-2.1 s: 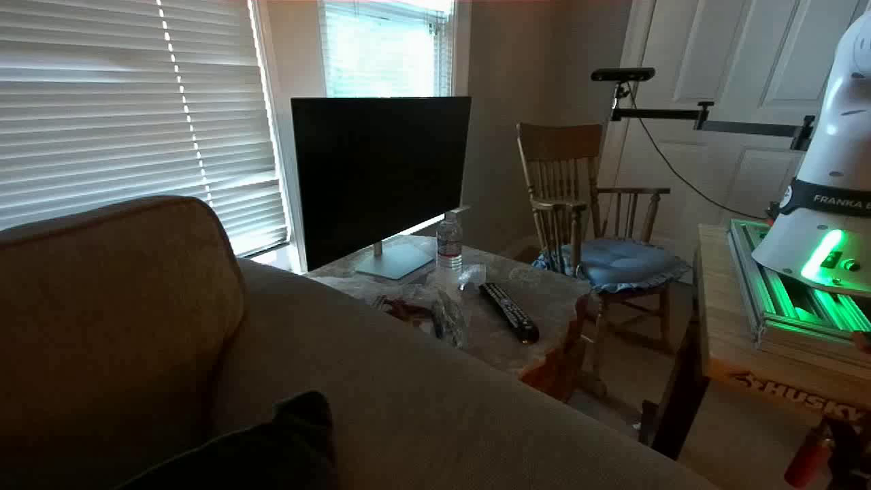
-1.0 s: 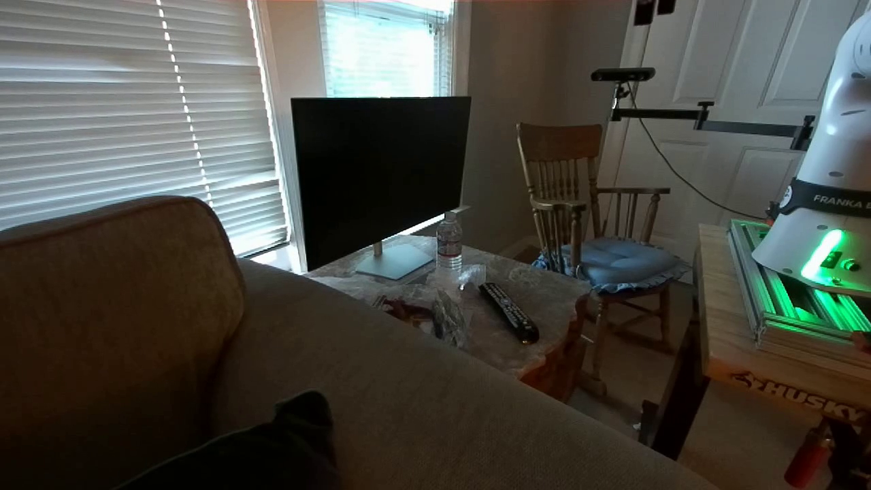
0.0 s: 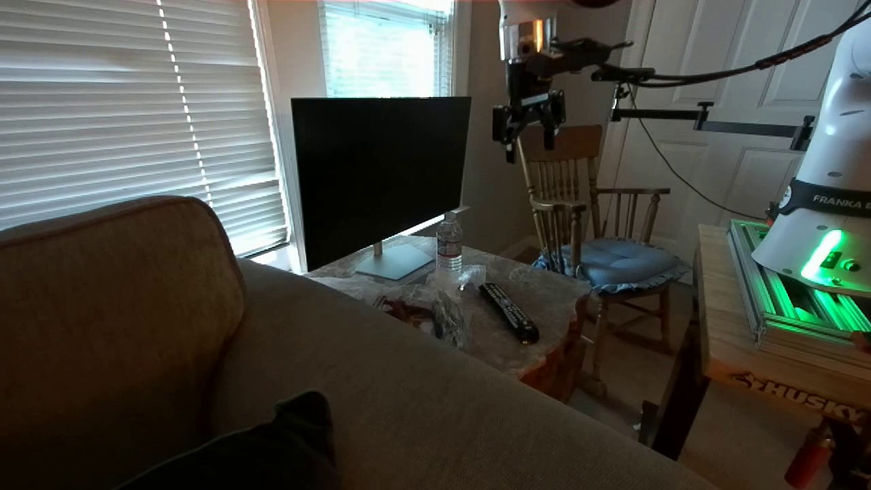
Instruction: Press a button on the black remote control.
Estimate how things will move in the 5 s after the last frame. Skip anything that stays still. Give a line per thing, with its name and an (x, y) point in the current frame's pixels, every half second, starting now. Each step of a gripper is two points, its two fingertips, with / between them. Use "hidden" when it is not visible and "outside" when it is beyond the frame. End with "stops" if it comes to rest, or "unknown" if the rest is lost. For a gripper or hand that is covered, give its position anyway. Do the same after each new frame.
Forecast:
gripper: (547, 148)/(512, 161) (526, 182)/(491, 191) (525, 181)/(490, 191) (513, 208)/(478, 217) (495, 231)/(460, 237) (487, 242)/(454, 247) (492, 253)/(459, 260) (495, 257)/(461, 266) (494, 259)/(465, 266) (491, 267)/(480, 270) (486, 271)/(486, 271)

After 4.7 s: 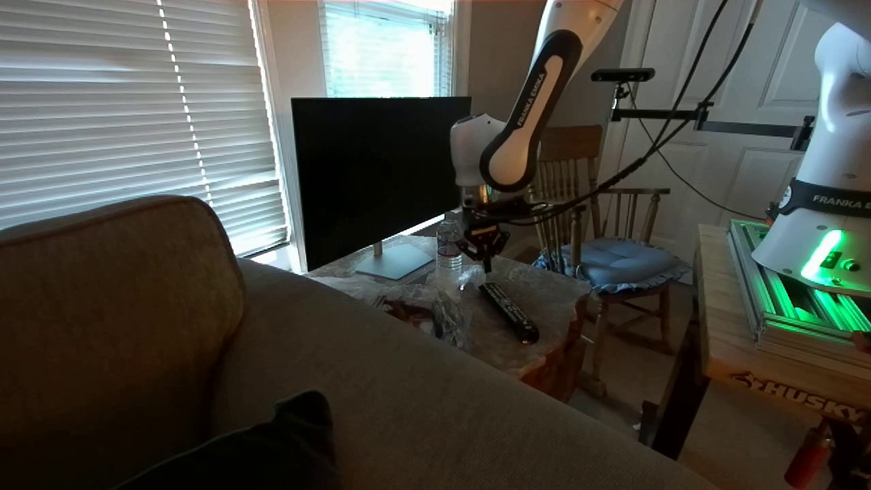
gripper: (489, 270)/(485, 271) (484, 272)/(483, 272) (484, 277)/(484, 277) (485, 280)/(485, 281) (484, 281)/(484, 281) (484, 281)/(484, 281) (489, 279)/(489, 279) (491, 278)/(491, 278) (492, 278)/(492, 278) (503, 277)/(503, 277) (514, 268)/(513, 268)

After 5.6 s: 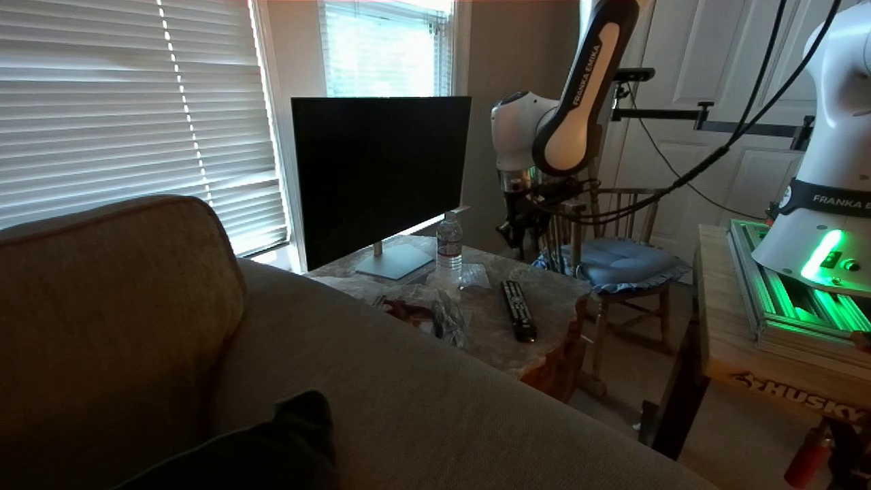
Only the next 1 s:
gripper: (533, 251)/(520, 257) (546, 234)/(518, 246) (550, 230)/(520, 242)

